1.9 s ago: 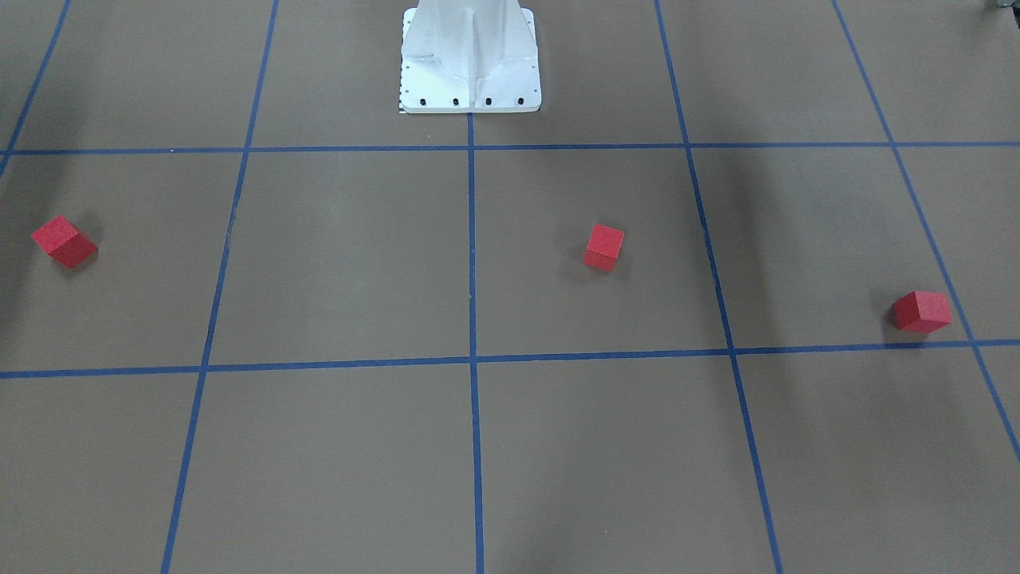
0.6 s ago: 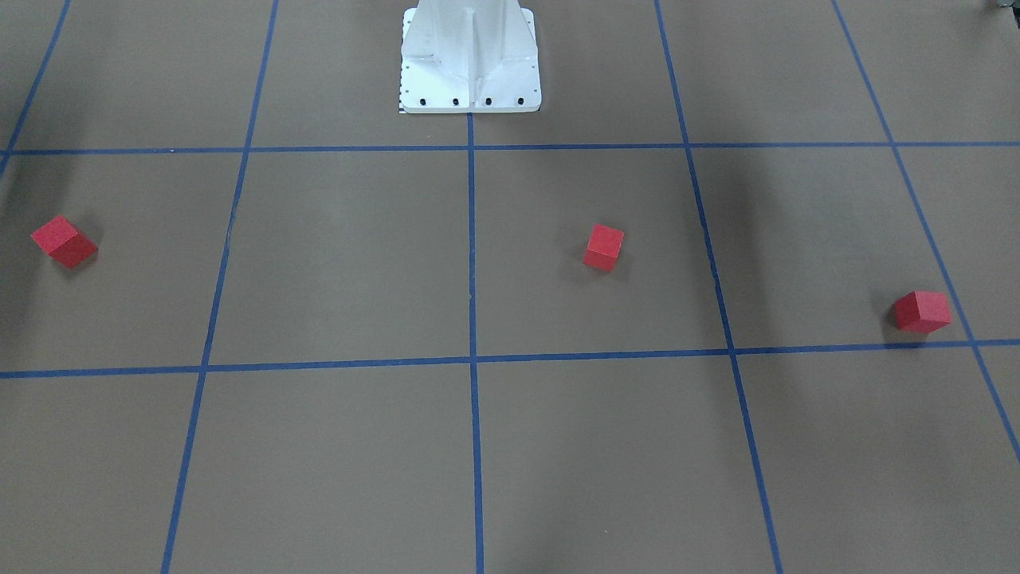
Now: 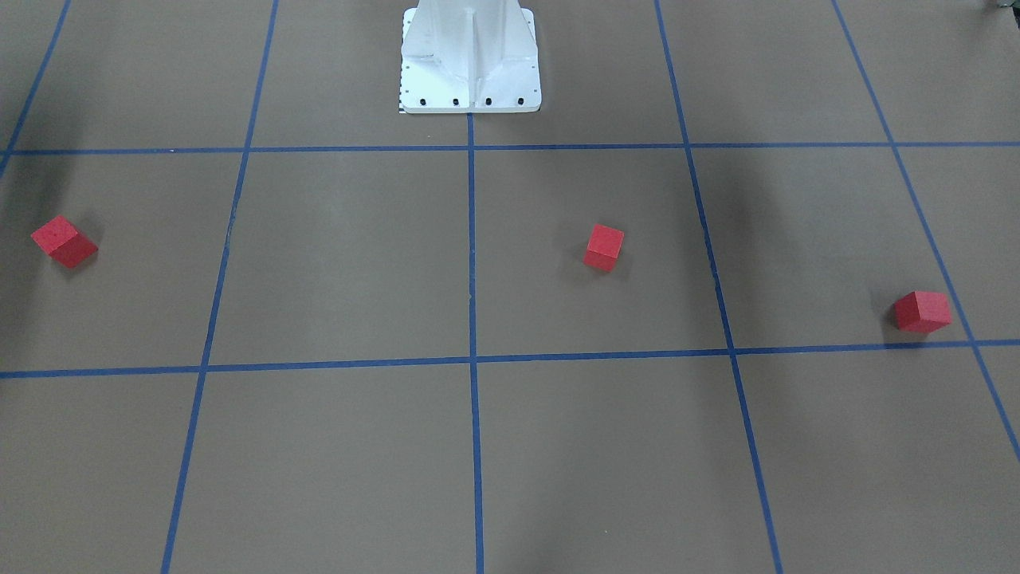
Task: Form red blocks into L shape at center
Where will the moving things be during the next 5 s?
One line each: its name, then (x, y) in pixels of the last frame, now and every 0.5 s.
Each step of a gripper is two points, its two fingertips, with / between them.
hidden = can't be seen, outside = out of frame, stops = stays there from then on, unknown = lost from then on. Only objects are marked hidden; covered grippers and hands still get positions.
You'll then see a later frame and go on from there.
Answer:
red block: (64, 241) (64, 241) (64, 241) (64, 241) (64, 241) (64, 241) (64, 241) (86, 250) (120, 263) (154, 277) (285, 269)
robot's right gripper: outside (8, 232)/outside (54, 215)/outside (74, 213)/(19, 245) (87, 213)/(34, 245) (87, 218)/(46, 244) (86, 219)/(44, 245) (81, 225)/(40, 249) (85, 233)/(54, 251) (160, 264)/(128, 280) (319, 267)/(287, 278)

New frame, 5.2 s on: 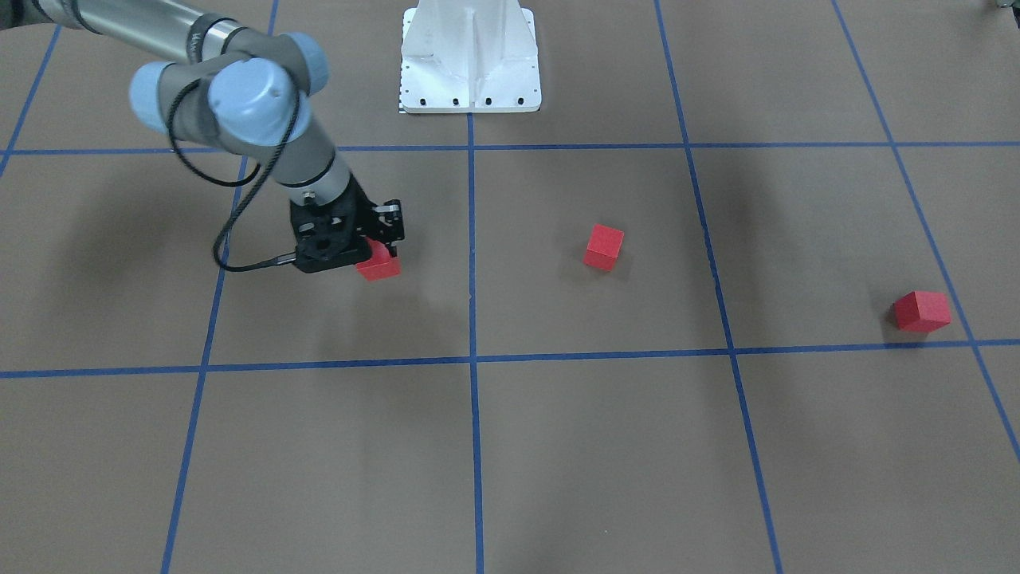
red block: (376, 258) (440, 249) (466, 245) stops
robot's left gripper: outside outside outside outside outside outside outside (1009, 313)/(938, 280) (758, 300)/(703, 266) (652, 282)/(599, 255) (636, 272)/(583, 253)
robot's right gripper: (388, 253)/(355, 260) (473, 242)/(440, 243) (487, 241)/(455, 242) (488, 240)/(456, 241) (488, 240)/(455, 241) (499, 237)/(445, 239) (475, 248)/(414, 252) (307, 303)/(237, 313) (92, 331)/(11, 349) outside outside

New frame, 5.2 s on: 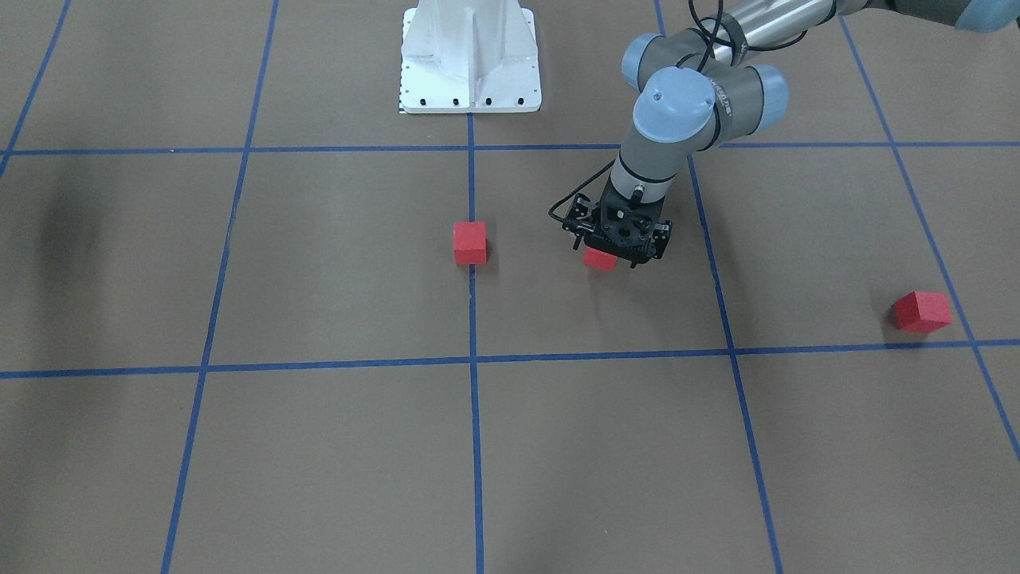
red block: (604, 247) (605, 248) (604, 249) (574, 260) (544, 270) hidden hidden hidden hidden hidden hidden
robot's left gripper: (630, 266)/(578, 248) (626, 260)/(578, 245) (621, 259)/(588, 249) (614, 257)/(584, 249) (567, 271)/(535, 263) (501, 295)/(468, 290) (482, 282)/(449, 280) (479, 275)/(447, 275) stops

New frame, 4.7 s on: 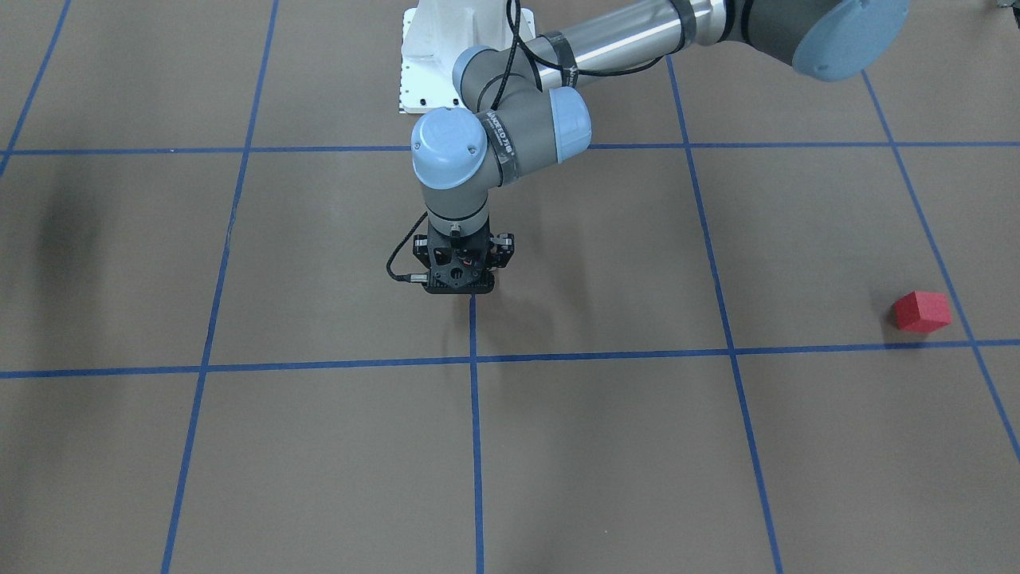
robot's left gripper: (483, 275)/(451, 274) (482, 273)/(450, 273) (482, 273)/(450, 273) (484, 273)/(452, 273) (486, 274)/(454, 274) (488, 273)/(450, 273) (498, 272)/(441, 268) (613, 277)/(555, 263) (764, 289)/(706, 267) (919, 291)/(860, 264) (964, 284)/(905, 264)

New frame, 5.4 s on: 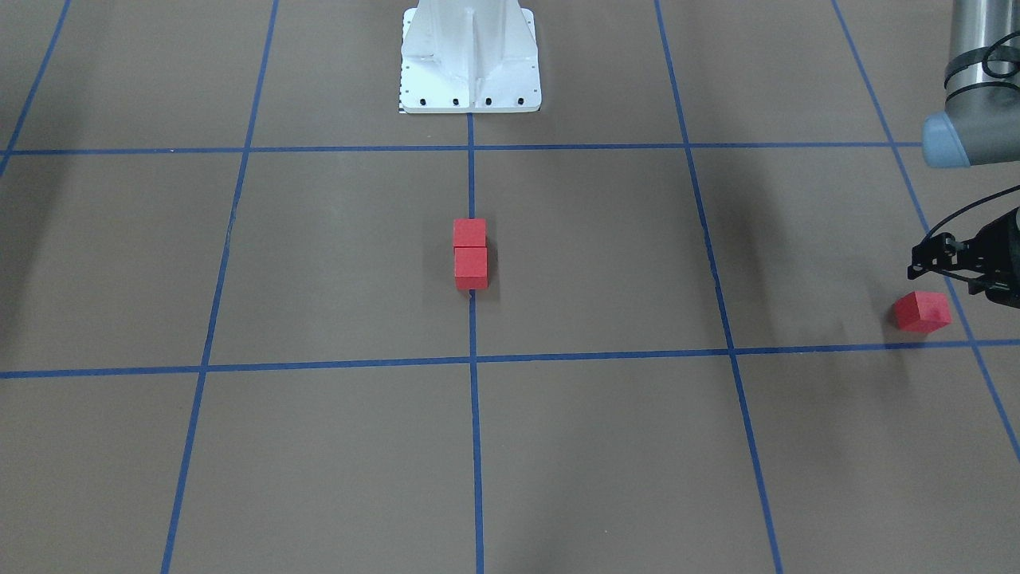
red block: (921, 311) (921, 311) (921, 311) (921, 311) (920, 312) (919, 314) (870, 320) (771, 329) (671, 337) (614, 325) (572, 305)
robot's left gripper: (968, 290)/(911, 275) (968, 299)/(913, 289) (964, 302)/(910, 294) (952, 303)/(899, 294) (948, 306)/(899, 297) (943, 309)/(900, 301) (928, 325)/(895, 318) (859, 366)/(823, 347) (669, 350)/(641, 324) (590, 336)/(568, 310) (568, 308)/(551, 278)

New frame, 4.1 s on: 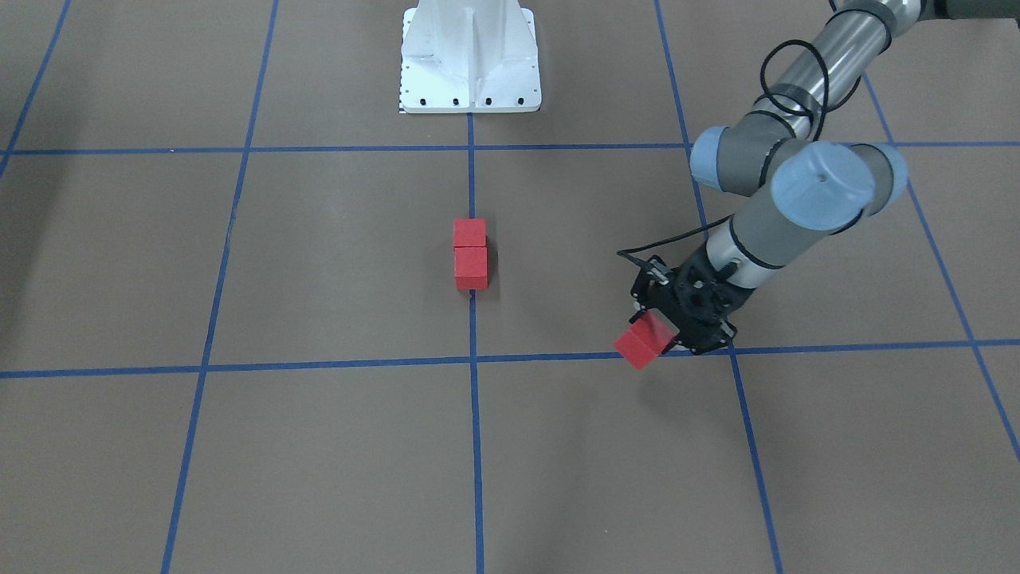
red block: (644, 340) (602, 320) (560, 300) (539, 291) (535, 294) (528, 287) (519, 273) (510, 260) stops
robot's left gripper: (636, 346)/(610, 319) (583, 331)/(564, 303) (560, 302)/(545, 272) (552, 312)/(546, 280) (544, 311)/(539, 280) (528, 299)/(528, 269) (523, 282)/(524, 253) (516, 276)/(517, 247) stops

